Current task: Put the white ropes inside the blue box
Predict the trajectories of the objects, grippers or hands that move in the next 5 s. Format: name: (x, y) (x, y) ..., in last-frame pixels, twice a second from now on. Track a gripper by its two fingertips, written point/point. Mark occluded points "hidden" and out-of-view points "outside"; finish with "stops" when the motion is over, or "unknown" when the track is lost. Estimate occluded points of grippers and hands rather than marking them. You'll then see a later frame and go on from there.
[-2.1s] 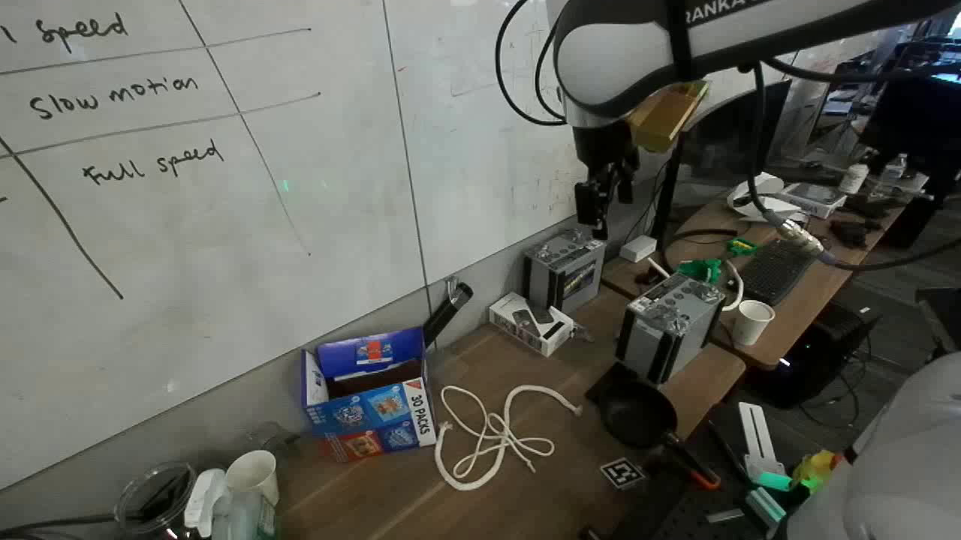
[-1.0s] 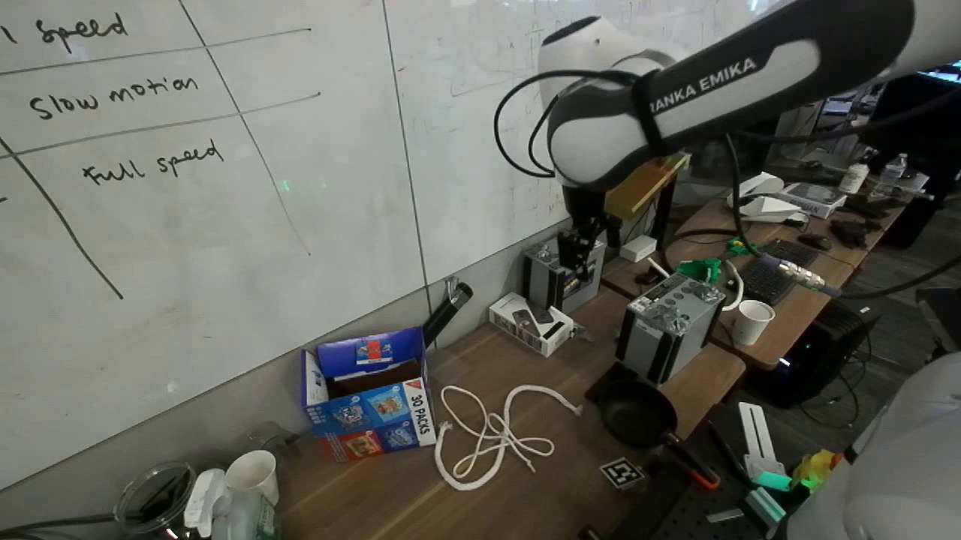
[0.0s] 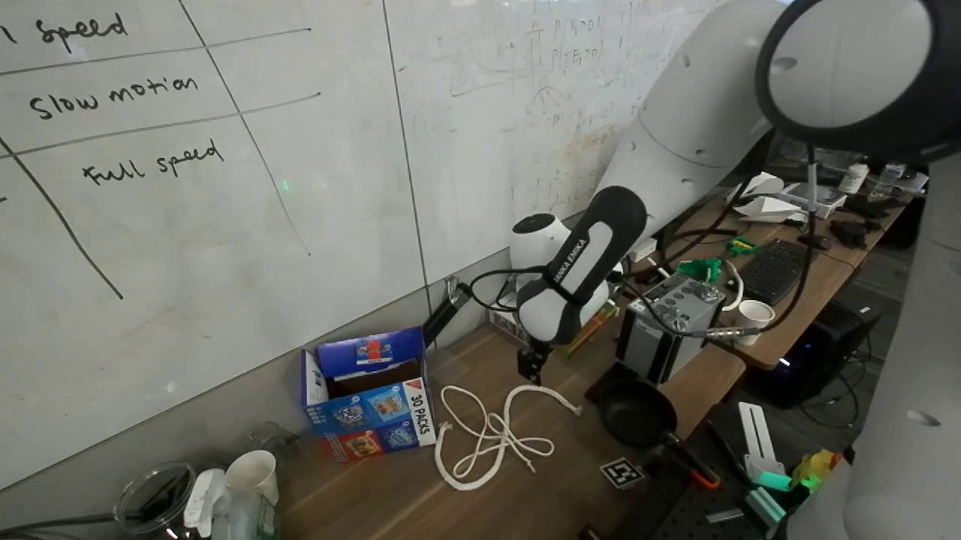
gripper: (565, 356)/(538, 381) (546, 371)/(521, 394) (540, 394)/(517, 419) (539, 409)/(518, 434) (528, 419)/(508, 445) (521, 425)/(500, 451) (520, 430)/(498, 455) stops

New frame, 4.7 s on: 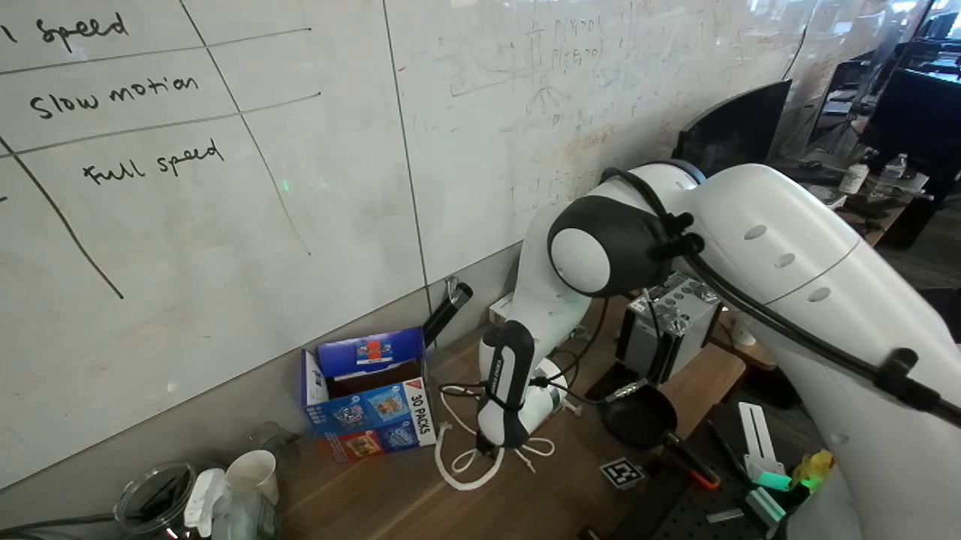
thick white rope: (506, 435) (506, 435) (506, 435) (503, 437) (500, 436) (486, 421) (456, 372) (421, 314) (381, 284) (371, 285) (375, 308)
thin white rope: (494, 434) (494, 434) (494, 433) (494, 430) (491, 422) (481, 401) (458, 361) (419, 293) (380, 266) (369, 265) (375, 287)
gripper: (518, 431)/(493, 454) (517, 430)/(493, 454) (516, 431)/(493, 453) (507, 434)/(498, 442) (512, 430)/(510, 433) (492, 394)/(489, 397) (453, 326)/(449, 329) (408, 259)/(404, 262) (369, 224)/(364, 227) (359, 221)/(354, 224) (367, 249)/(362, 252)

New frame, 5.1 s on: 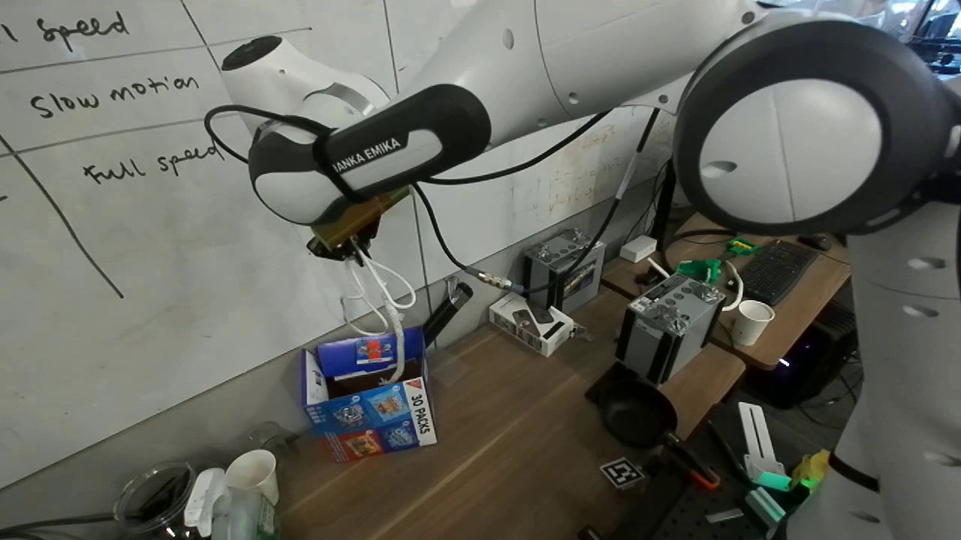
thick white rope: (377, 315) (378, 332) (369, 351) (369, 363) (367, 370) (364, 371) (368, 370) hidden hidden hidden hidden
thin white rope: (377, 294) (373, 319) (361, 346) (362, 357) (358, 364) (354, 362) (358, 363) hidden hidden hidden hidden
gripper: (367, 256)/(363, 260) (362, 277)/(358, 281) (350, 308)/(347, 312) (357, 328)/(355, 332) (356, 341)/(355, 344) (350, 335)/(349, 339) (358, 336)/(357, 339) (368, 334)/(365, 346) (376, 304)/(365, 326) (418, 222)/(398, 245) (486, 188)/(459, 210)

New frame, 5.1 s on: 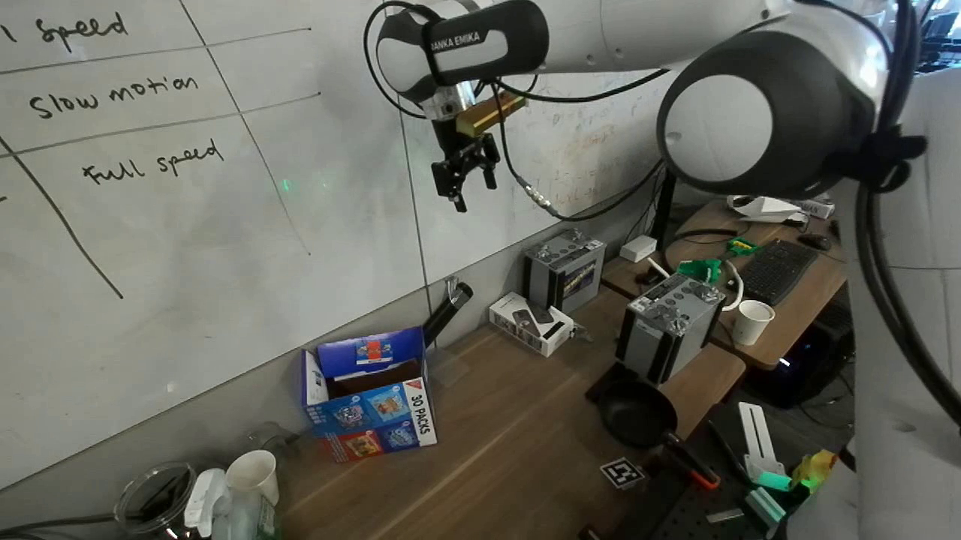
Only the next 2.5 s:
gripper: (495, 187)/(467, 209) (552, 181)/(521, 202) (604, 182)/(570, 202) (657, 237)/(632, 261) (657, 293)/(641, 326) (628, 303)/(615, 340)

